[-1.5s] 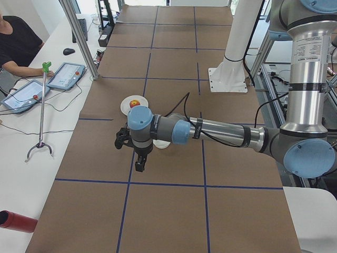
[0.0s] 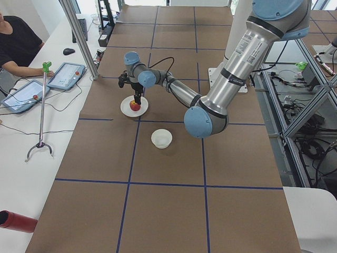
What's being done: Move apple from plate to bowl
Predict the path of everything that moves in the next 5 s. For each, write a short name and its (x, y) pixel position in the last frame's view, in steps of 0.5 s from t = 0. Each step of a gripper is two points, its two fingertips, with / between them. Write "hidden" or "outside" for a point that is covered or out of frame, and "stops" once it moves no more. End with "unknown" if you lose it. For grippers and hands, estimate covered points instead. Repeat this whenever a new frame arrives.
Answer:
red-yellow apple: (135, 105) (135, 105) (135, 105) (135, 105) (134, 105) (129, 102) (133, 107) (141, 116) (149, 124) (154, 129) (158, 133)
black robot gripper: (137, 104)/(138, 101) (132, 107)/(133, 103) (132, 108)/(133, 104) (133, 109)/(134, 105) (132, 109)/(133, 105) (128, 107)/(129, 103) (132, 113)/(133, 108) (141, 122)/(142, 117) (149, 131)/(150, 125) (154, 136)/(155, 131) (158, 140)/(159, 134)

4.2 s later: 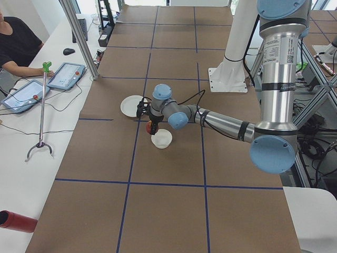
red-yellow apple: (152, 127) (156, 131) (160, 134) (161, 137) (160, 139) (159, 141) (158, 141) (158, 141) hidden hidden hidden
black robot gripper: (152, 134)/(153, 129) (156, 138)/(157, 132) (159, 141)/(160, 135) (160, 142)/(161, 136) (158, 138)/(159, 133) (154, 132)/(155, 127) (145, 150)/(146, 144) (135, 168)/(137, 163) (148, 188)/(149, 183) (154, 196)/(154, 191) (153, 196)/(154, 191)

